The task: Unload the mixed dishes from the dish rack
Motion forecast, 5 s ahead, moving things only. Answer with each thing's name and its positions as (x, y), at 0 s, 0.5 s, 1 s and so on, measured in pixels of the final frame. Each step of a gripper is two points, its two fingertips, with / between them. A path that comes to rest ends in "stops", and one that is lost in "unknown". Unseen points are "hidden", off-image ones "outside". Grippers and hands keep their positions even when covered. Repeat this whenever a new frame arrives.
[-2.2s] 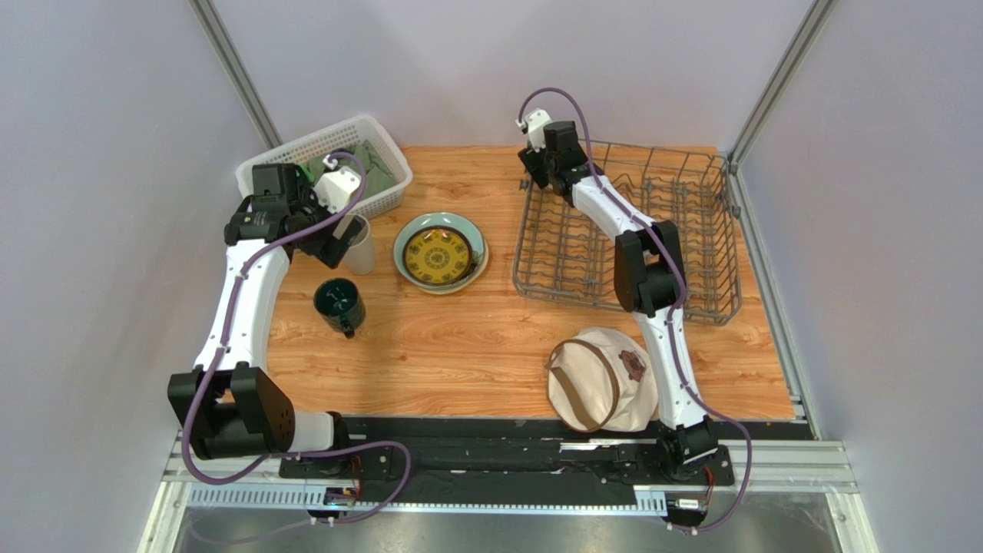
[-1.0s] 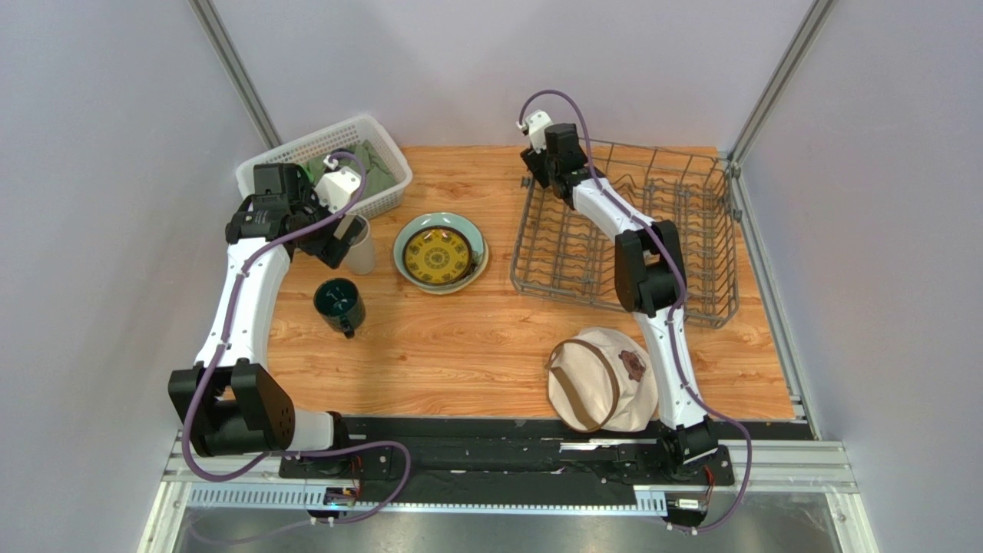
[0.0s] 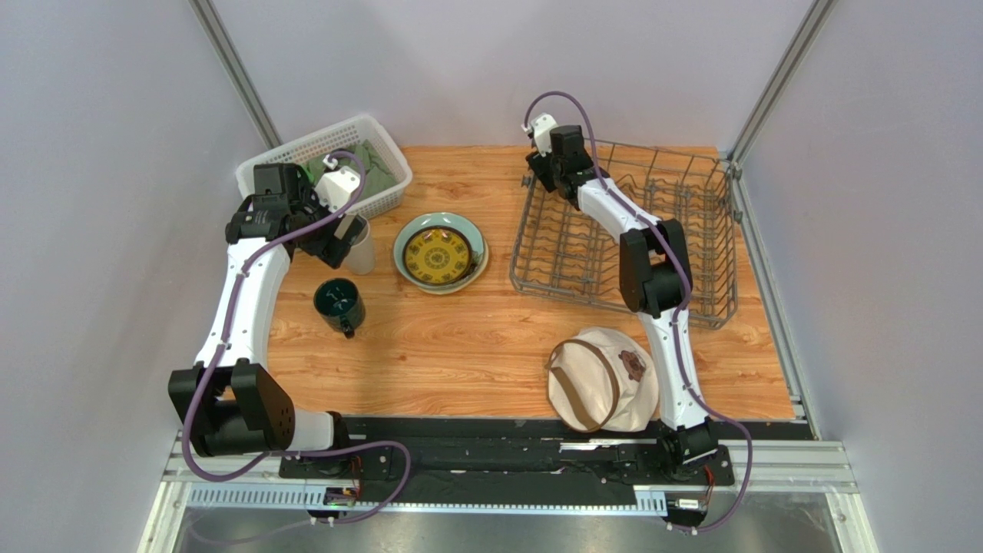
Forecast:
robot's left gripper: (312, 227)/(347, 251) (312, 227)/(347, 251) (312, 228)/(347, 251) (312, 228)/(347, 252) (313, 230)/(348, 254) (314, 231)/(348, 255) (315, 233)/(349, 256) (315, 235)/(349, 258) (316, 235)/(350, 259) (319, 234)/(353, 257) (351, 218)/(382, 243)
robot's right gripper: (555, 175)/(578, 160) (555, 173)/(578, 158) (555, 167)/(578, 152) (555, 163)/(578, 148) (552, 164)/(576, 149) (552, 167)/(576, 152) (552, 170)/(574, 156) (555, 167)/(572, 156) (556, 168)/(573, 157) (559, 169)/(577, 159) (558, 153)/(578, 145)

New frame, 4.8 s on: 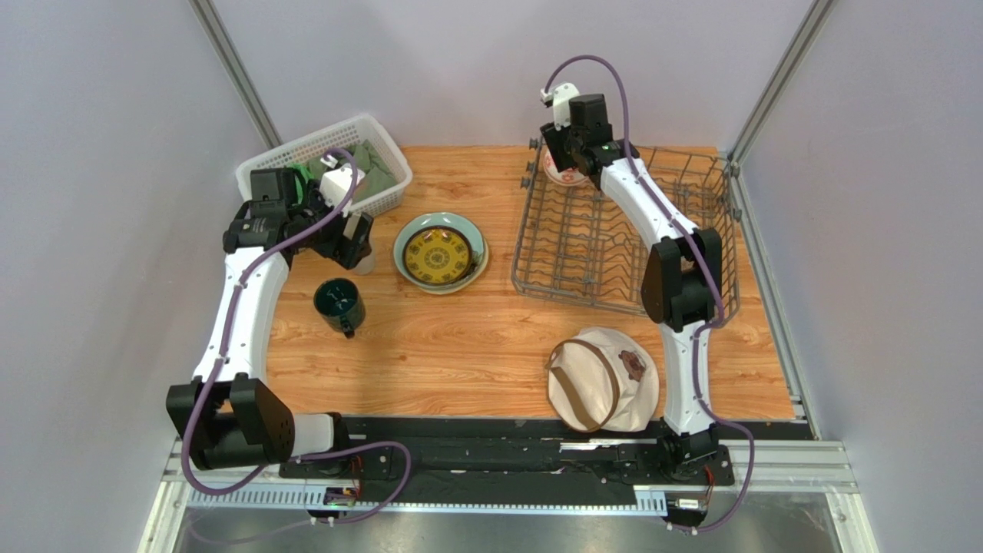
white bowl with red-orange pattern: (564, 167) (555, 181) (558, 198) (540, 210) (526, 234) (520, 248) (518, 253) (505, 259) (464, 278) (417, 316) (401, 318)
robot's left gripper: (338, 228)/(370, 250) (391, 214)/(419, 246) (423, 203)/(448, 240) (477, 206)/(495, 250) (492, 198)/(508, 238) (500, 218)/(506, 234) (504, 231)/(504, 231) (487, 238)/(487, 238) (446, 248)/(446, 248) (409, 290)/(409, 290) (397, 298)/(397, 298)
robot's right gripper: (559, 156)/(578, 147) (555, 168)/(575, 163) (564, 180)/(577, 186) (550, 191)/(556, 201) (535, 211)/(539, 219) (526, 228)/(530, 236) (525, 233)/(527, 240) stops

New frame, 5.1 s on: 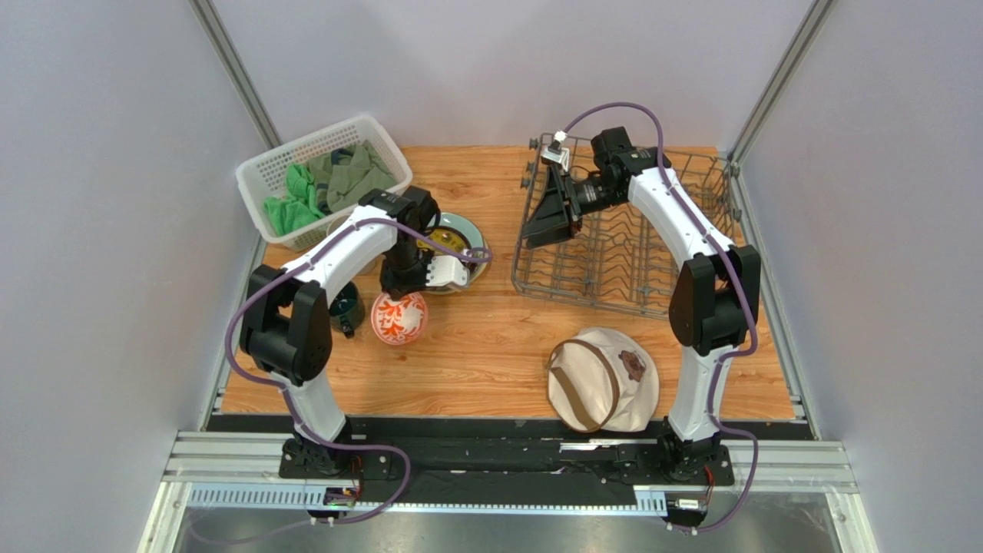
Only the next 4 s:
robot's left gripper: (397, 298)/(397, 298) (395, 291)/(395, 291) (394, 292)/(394, 292) (394, 296)/(394, 296) (393, 294)/(392, 299) (396, 293)/(395, 303) (396, 283)/(395, 299) (401, 239)/(407, 274) (371, 183)/(405, 211)
robot's right gripper: (522, 235)/(526, 245) (522, 236)/(526, 245) (521, 236)/(527, 245) (521, 236)/(527, 246) (521, 237)/(527, 246) (521, 239)/(527, 248) (521, 240)/(528, 248) (527, 240)/(545, 240) (580, 186)/(624, 174)

